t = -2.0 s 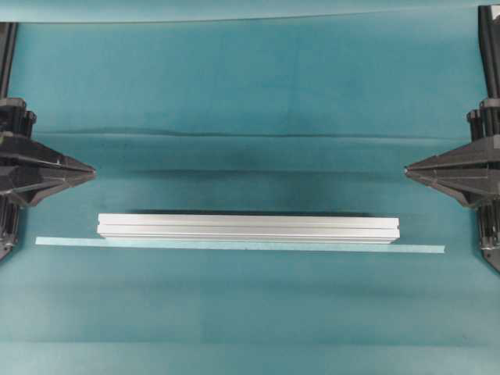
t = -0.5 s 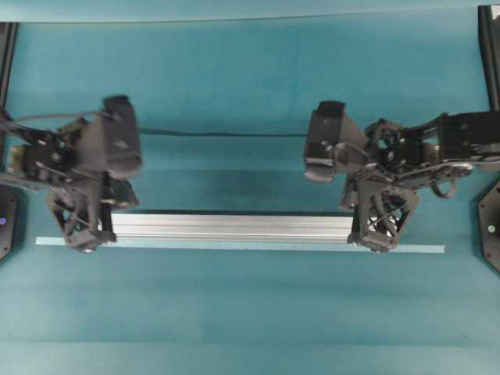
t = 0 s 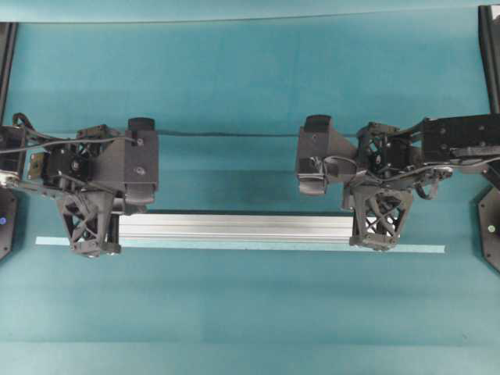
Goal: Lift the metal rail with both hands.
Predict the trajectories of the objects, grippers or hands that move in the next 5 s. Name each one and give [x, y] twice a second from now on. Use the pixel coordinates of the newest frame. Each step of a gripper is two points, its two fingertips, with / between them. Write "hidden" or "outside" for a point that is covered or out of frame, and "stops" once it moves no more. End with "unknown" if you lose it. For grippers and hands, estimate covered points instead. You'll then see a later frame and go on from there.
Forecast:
silver metal rail: [248, 227] [248, 227] [248, 227] [248, 227] [248, 227] [248, 227] [248, 228] [248, 228] [247, 229] [247, 224] [243, 211]
left gripper: [146, 209]/[145, 186] [151, 236]/[151, 195] [161, 241]/[161, 201] [173, 240]/[173, 204] [182, 240]/[182, 207] [184, 246]/[184, 211] [183, 242]/[183, 217] [182, 238]/[182, 220] [180, 240]/[180, 220] [176, 235]/[176, 214] [166, 225]/[165, 201]
right gripper: [341, 208]/[341, 184] [333, 229]/[333, 191] [325, 238]/[325, 199] [322, 244]/[322, 206] [320, 249]/[320, 212] [317, 250]/[317, 214] [317, 243]/[317, 219] [317, 240]/[317, 221] [317, 241]/[317, 222] [320, 236]/[320, 216] [324, 225]/[325, 202]

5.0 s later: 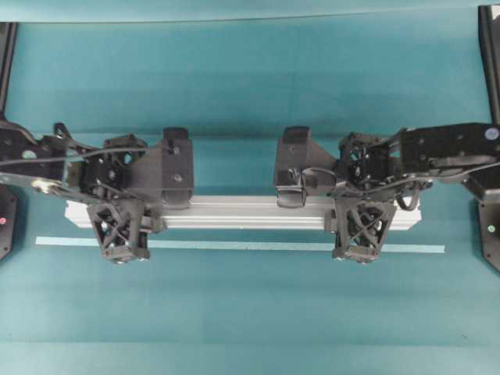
silver metal rail: [243, 212] [248, 200] [255, 182] [256, 163] [254, 149] [254, 152] [253, 167] [252, 185] [250, 200] [249, 215] [248, 222]
left gripper: [166, 225]/[166, 202] [164, 215]/[163, 189] [163, 201]/[160, 170] [157, 185]/[154, 149] [155, 172]/[151, 132] [158, 172]/[154, 134] [166, 184]/[164, 152] [175, 200]/[173, 173] [180, 212]/[180, 188] [186, 224]/[186, 204] [189, 231]/[189, 212]
right gripper: [324, 226]/[324, 202] [330, 214]/[331, 188] [344, 196]/[345, 167] [359, 180]/[361, 146] [366, 170]/[370, 133] [363, 175]/[367, 137] [348, 186]/[350, 155] [333, 201]/[334, 175] [324, 214]/[326, 190] [316, 227]/[317, 206] [312, 233]/[313, 214]

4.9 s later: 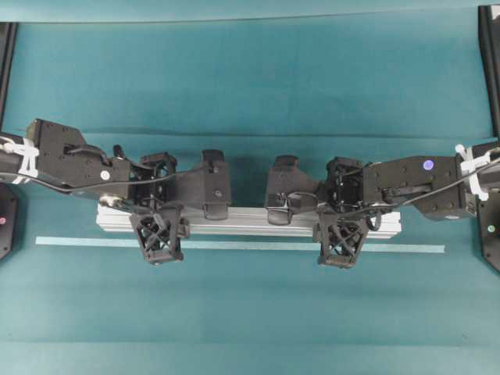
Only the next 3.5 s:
left gripper: [189, 230]/[189, 210] [188, 237]/[188, 217] [188, 237]/[188, 218] [187, 237]/[187, 218] [191, 244]/[191, 214] [191, 245]/[191, 204] [185, 237]/[186, 193] [178, 229]/[180, 183]
right gripper: [312, 232]/[313, 213] [310, 237]/[311, 218] [311, 237]/[311, 219] [311, 237]/[312, 219] [311, 239]/[312, 219] [309, 235]/[311, 209] [305, 226]/[310, 191] [302, 218]/[308, 174]

